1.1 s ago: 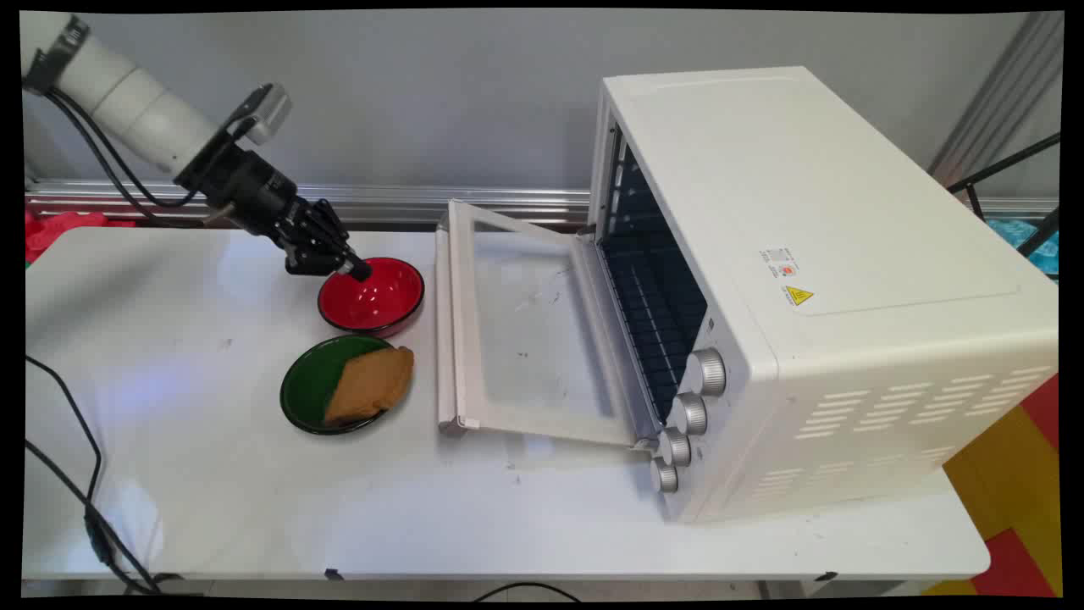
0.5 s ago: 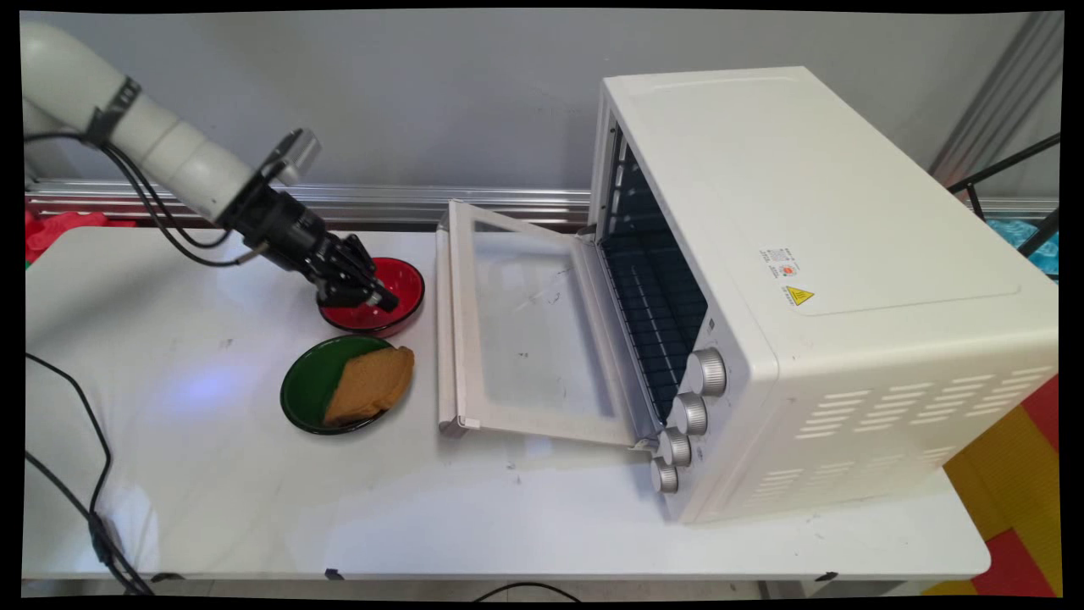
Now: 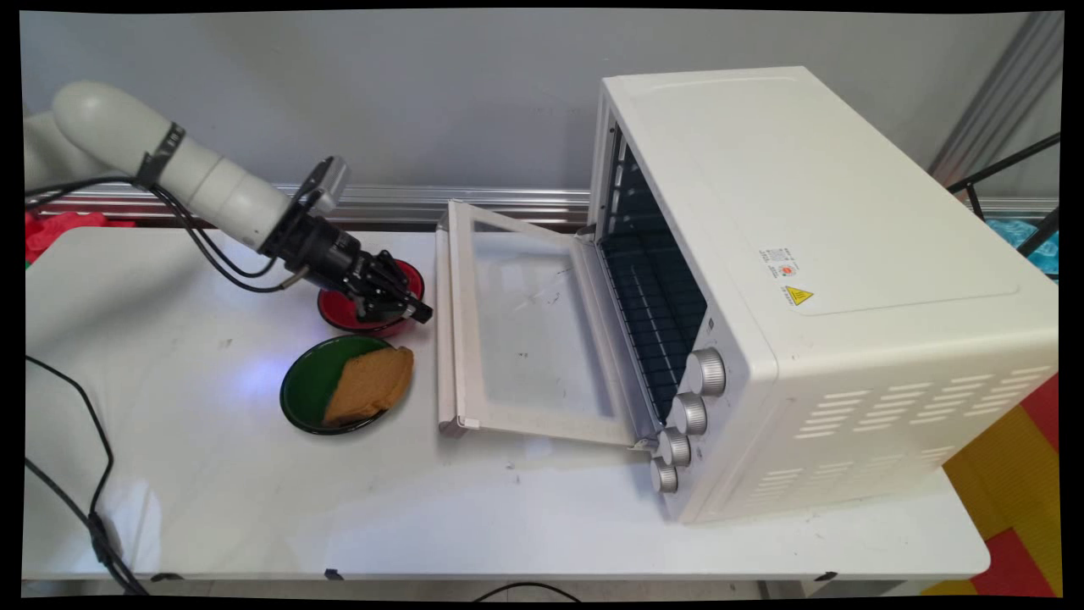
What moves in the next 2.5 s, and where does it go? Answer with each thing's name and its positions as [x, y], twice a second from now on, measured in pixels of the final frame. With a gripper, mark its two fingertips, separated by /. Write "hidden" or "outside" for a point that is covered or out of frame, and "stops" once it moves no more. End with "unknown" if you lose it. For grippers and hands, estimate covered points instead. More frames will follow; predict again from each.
white glass oven door: [532, 327] [535, 319] [539, 311] [546, 302] [574, 288] [633, 273]
black robot gripper: [425, 317]/[429, 312] [440, 303]/[443, 298] [455, 289]/[458, 284] [473, 273]/[474, 268] [497, 252]/[499, 247] [512, 241]/[515, 236]

